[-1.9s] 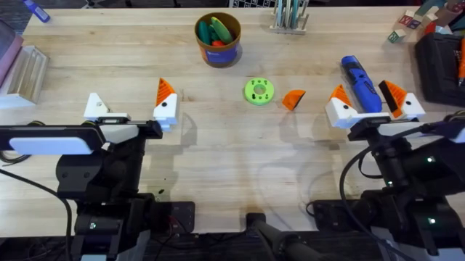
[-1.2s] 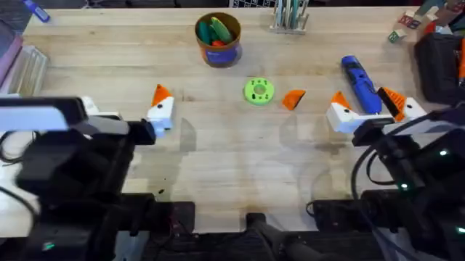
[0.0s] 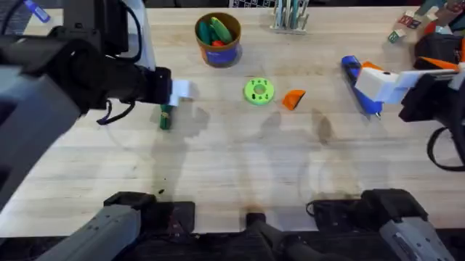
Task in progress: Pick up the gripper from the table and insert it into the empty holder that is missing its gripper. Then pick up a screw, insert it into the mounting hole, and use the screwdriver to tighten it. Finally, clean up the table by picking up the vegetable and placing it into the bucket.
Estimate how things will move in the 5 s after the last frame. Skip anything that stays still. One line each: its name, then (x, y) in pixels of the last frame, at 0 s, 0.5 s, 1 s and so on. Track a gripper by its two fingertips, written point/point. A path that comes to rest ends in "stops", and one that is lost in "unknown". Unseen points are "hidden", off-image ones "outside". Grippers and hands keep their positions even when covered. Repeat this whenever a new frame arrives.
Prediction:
left gripper: (138, 78)/(184, 87) (189, 20)/(275, 70) (200, 15)/(286, 68) (196, 56)/(270, 102) (194, 89)/(257, 129) (196, 100)/(255, 135) stops
right gripper: (365, 62)/(419, 57) (365, 62)/(419, 57) (365, 62)/(419, 57) (365, 62)/(419, 57) (365, 62)/(419, 57) (365, 62)/(419, 57) (366, 60)/(421, 55) (351, 70)/(402, 64) (309, 95)/(346, 84) (295, 102)/(317, 91) (296, 101)/(305, 93)

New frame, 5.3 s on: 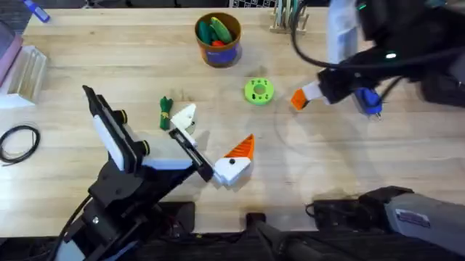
orange gripper finger: (300, 99) (285, 103) (230, 118) (215, 122) (210, 120) (204, 119) (202, 118) (204, 118) (207, 120) (219, 127) (222, 128)
left gripper: (195, 104)/(253, 133) (197, 104)/(254, 135) (201, 106)/(257, 140) (203, 107)/(258, 143) (201, 106)/(256, 140) (197, 106)/(254, 135) (195, 105)/(252, 132) (197, 106)/(253, 135) (216, 111)/(256, 140) (241, 123)/(265, 159) (243, 125)/(267, 163)
right gripper: (302, 97)/(306, 93) (285, 97)/(288, 94) (231, 112)/(233, 109) (216, 116)/(218, 113) (209, 115)/(212, 112) (200, 113)/(203, 110) (197, 112)/(200, 109) (199, 112)/(202, 109) (199, 115)/(205, 112) (202, 112)/(218, 112) (228, 82)/(246, 84)

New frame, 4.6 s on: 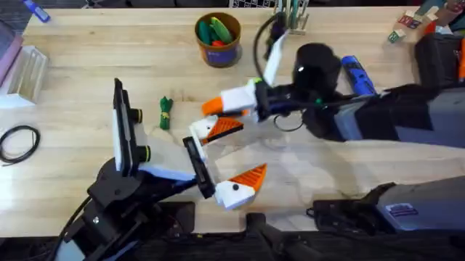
right gripper: (203, 110)/(220, 111) (235, 75)/(253, 78) (246, 96)/(261, 87) (251, 99)/(259, 92) (252, 98)/(257, 93) (253, 97)/(256, 95) (260, 83)/(263, 81) (253, 80)/(256, 78) (232, 94)/(235, 92) (223, 107)/(226, 105) (214, 119)/(217, 116)

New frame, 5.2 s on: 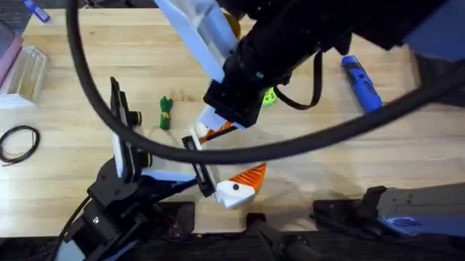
right gripper: (210, 123)/(213, 121) (206, 124)/(209, 122) (205, 123)/(208, 121) (206, 123)/(209, 121) (205, 123)/(208, 121) (204, 127)/(207, 125) (204, 131)/(210, 123) (207, 132)/(223, 110) (218, 122)/(246, 90) (271, 155)/(291, 112) (300, 188)/(312, 138)

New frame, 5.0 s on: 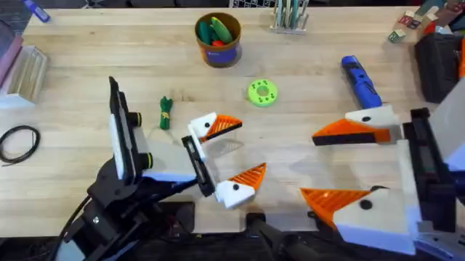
orange gripper finger: (221, 126) (232, 143) stops
small black screw: (207, 125) (215, 143) stops
left gripper: (242, 123)/(266, 162) (252, 140)/(255, 144) stops
right gripper: (300, 188)/(312, 138) (302, 194)/(311, 138) (294, 178)/(302, 115) (291, 125)/(317, 84) (297, 99)/(329, 71) (307, 91)/(339, 70) (319, 83)/(350, 66) (331, 76)/(360, 62) (340, 77)/(367, 65) (342, 81)/(366, 70) (345, 78)/(362, 70)

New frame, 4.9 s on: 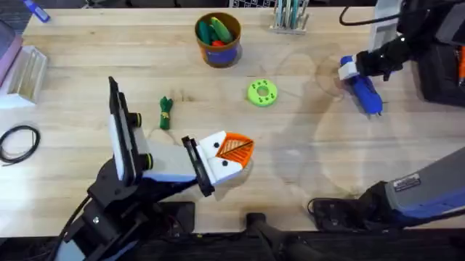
blue electric screwdriver: (362, 86) (360, 83) (358, 83) (390, 56) (386, 42) (335, 48) (292, 57) (249, 65) (221, 72) (217, 72) (219, 69)
right gripper: (346, 79)/(363, 70) (344, 75)/(361, 67) (344, 70)/(362, 65) (390, 32)/(409, 33) (396, 8)/(416, 12) (343, 13)/(362, 12) (290, 26)/(308, 19) (238, 40)/(254, 26) (203, 50)/(219, 32) stops

